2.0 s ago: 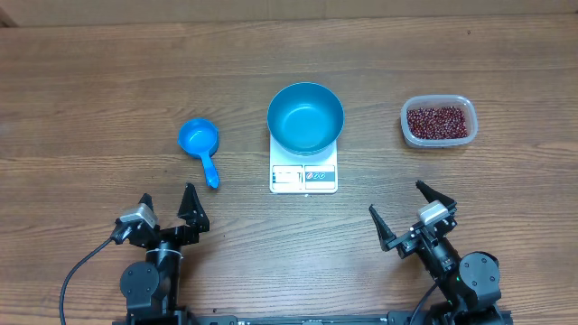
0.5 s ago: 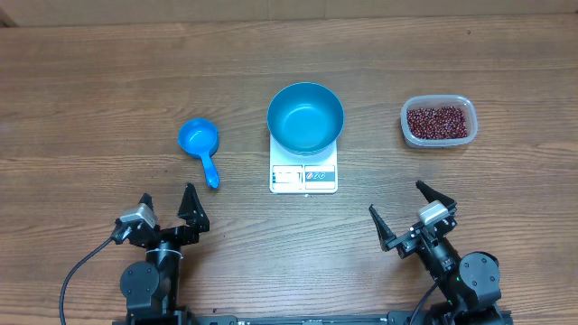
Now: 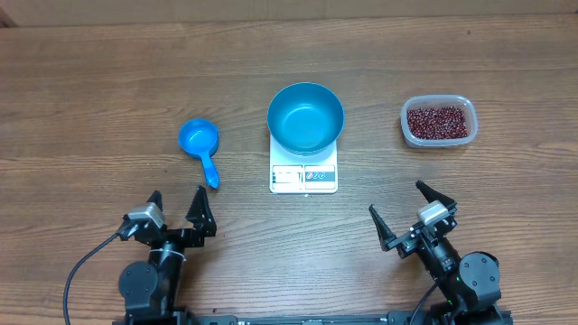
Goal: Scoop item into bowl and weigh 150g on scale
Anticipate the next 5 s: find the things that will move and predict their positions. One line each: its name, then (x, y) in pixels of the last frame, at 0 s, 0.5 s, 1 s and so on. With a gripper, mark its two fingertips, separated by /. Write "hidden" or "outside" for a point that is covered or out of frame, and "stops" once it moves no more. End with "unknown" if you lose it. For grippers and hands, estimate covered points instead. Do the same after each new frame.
robot's left gripper: (160, 192)/(201, 188) (124, 159)/(177, 150) (128, 137)/(178, 123) (139, 136)/(186, 123) (135, 132)/(182, 115) (177, 141)/(219, 127) (184, 161)/(223, 144) (187, 166)/(223, 151) (194, 167)/(219, 156) (198, 162)/(216, 153) (201, 158)/(214, 152)

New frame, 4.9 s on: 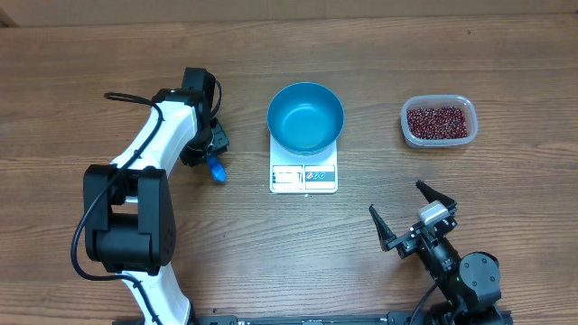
blue measuring scoop: (202, 142) (202, 140) (202, 138) (203, 129) (220, 82) (275, 103) (311, 120) (313, 118) stops
robot's left gripper: (200, 159)/(215, 152) (204, 156)/(212, 152) (205, 155)/(211, 152) (206, 145)/(211, 142) (226, 97)/(232, 95) (278, 116)/(284, 113) (305, 133)/(310, 129) (309, 133)/(314, 128) stops
robot's right gripper: (373, 207)/(416, 183) (373, 207)/(416, 183) (373, 207)/(416, 183) (373, 207)/(416, 183) (373, 207)/(416, 183) (371, 207)/(385, 201) (380, 202)/(380, 201) (354, 169)/(372, 168) (314, 146)/(329, 147) (317, 139)/(327, 140) (320, 136)/(325, 137)

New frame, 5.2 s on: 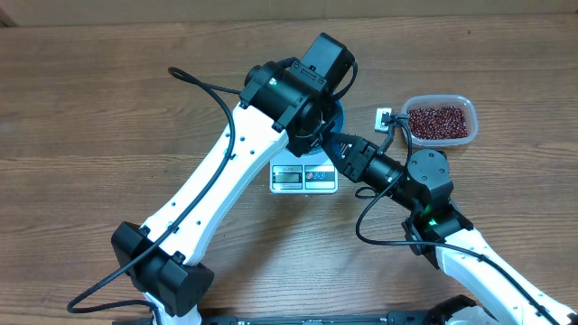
blue measuring scoop: (314, 116) (314, 116) (314, 116) (315, 117) (315, 117) (316, 117) (317, 119) (319, 121) (365, 118) (405, 126) (443, 119)
robot's left gripper: (313, 133)/(318, 128) (313, 133)/(318, 128) (313, 132)/(317, 127) (313, 130)/(317, 125) (312, 131)/(316, 126) (312, 131)/(316, 126) (302, 144)/(328, 112) (287, 125)/(335, 101) (251, 122)/(298, 111) (285, 172)/(285, 172) (308, 177)/(308, 177)
robot's right gripper: (320, 136)/(324, 137) (320, 137)/(323, 138) (320, 137)/(323, 139) (316, 144)/(319, 145) (319, 138)/(322, 140) (322, 136)/(323, 137) (323, 136)/(323, 136) (336, 141)/(336, 141) (389, 149)/(389, 149) (424, 161)/(425, 161) (462, 146)/(462, 146)

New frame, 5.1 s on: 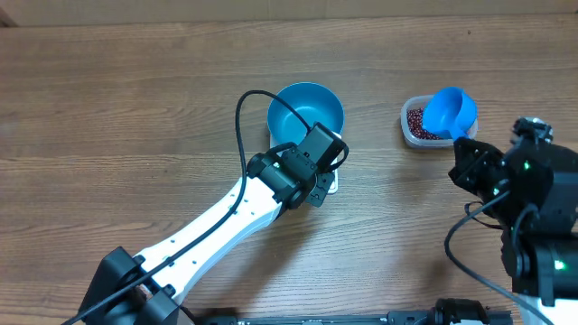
blue measuring scoop: (451, 116) (449, 105) (449, 102) (449, 101) (450, 100) (450, 100) (449, 102) (449, 102) (448, 103) (446, 112) (434, 120)
robot's left gripper: (310, 175)/(310, 176) (310, 173)/(310, 173) (311, 171)/(311, 171) (310, 174)/(310, 174) (310, 175)/(310, 175) (309, 173)/(309, 173) (309, 173)/(309, 173) (308, 174)/(308, 174) (300, 149)/(300, 149) (267, 166)/(275, 169) (247, 159)/(295, 177)
robot's right gripper: (459, 142)/(459, 142) (459, 133)/(459, 133) (460, 131)/(460, 131) (460, 130)/(460, 130) (460, 130)/(460, 130) (460, 130)/(460, 130) (460, 131)/(460, 131) (460, 131)/(460, 131) (459, 131)/(460, 131) (457, 139)/(457, 139) (447, 147)/(447, 147)

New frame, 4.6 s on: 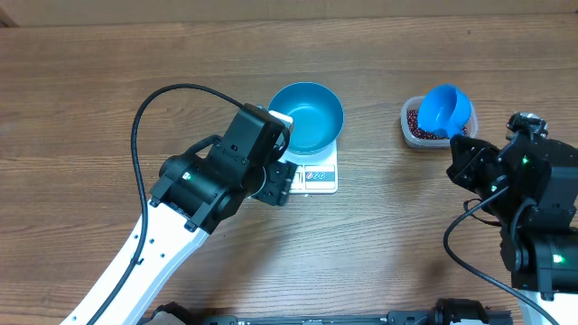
blue measuring scoop: (445, 115) (431, 122) (445, 109) (479, 83) (464, 107) (460, 116) (456, 119) (457, 117) (451, 120) (445, 121) (439, 121)
robot's right gripper: (456, 141)/(456, 141) (446, 149)/(446, 149) (463, 130)/(463, 130) (479, 90)/(479, 90) (459, 103)/(459, 103) (456, 108)/(456, 108) (446, 111)/(447, 111) (450, 110)/(451, 110) (446, 115)/(446, 115) (445, 115)/(445, 115) (428, 127)/(428, 127)

